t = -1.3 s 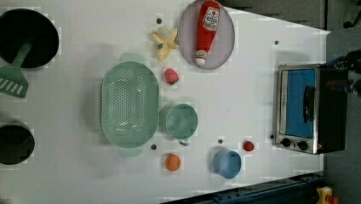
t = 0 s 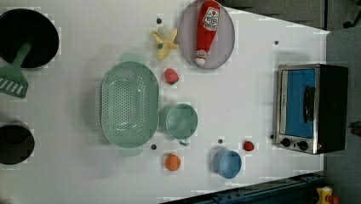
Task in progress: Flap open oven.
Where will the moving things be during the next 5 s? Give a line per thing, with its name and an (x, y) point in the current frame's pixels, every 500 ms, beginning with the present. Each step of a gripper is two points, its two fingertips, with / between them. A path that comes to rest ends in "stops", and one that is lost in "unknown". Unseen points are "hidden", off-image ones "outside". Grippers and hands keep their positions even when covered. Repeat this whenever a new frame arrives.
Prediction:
blue oven door: (300, 104) (300, 104) (300, 104) (300, 104) (300, 104) (300, 104) (299, 103) (299, 103) (295, 103) (278, 103) (270, 102)
robot gripper: outside (345, 128)/(345, 130) (335, 122)/(335, 124) (326, 116)/(326, 118) (318, 110)/(318, 113) (310, 105)/(310, 108) (307, 105)/(307, 107) (304, 104)/(304, 107) (295, 103)/(295, 106) (269, 102)/(269, 105) (255, 102)/(255, 105)

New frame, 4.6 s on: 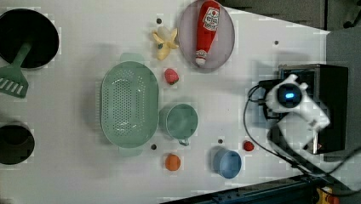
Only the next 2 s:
blue oven door: (276, 103) (269, 102) stops
robot gripper: (266, 102)/(266, 105) (254, 102)/(254, 105) (255, 98)/(255, 101) (255, 91)/(255, 94) (271, 81)/(275, 86)

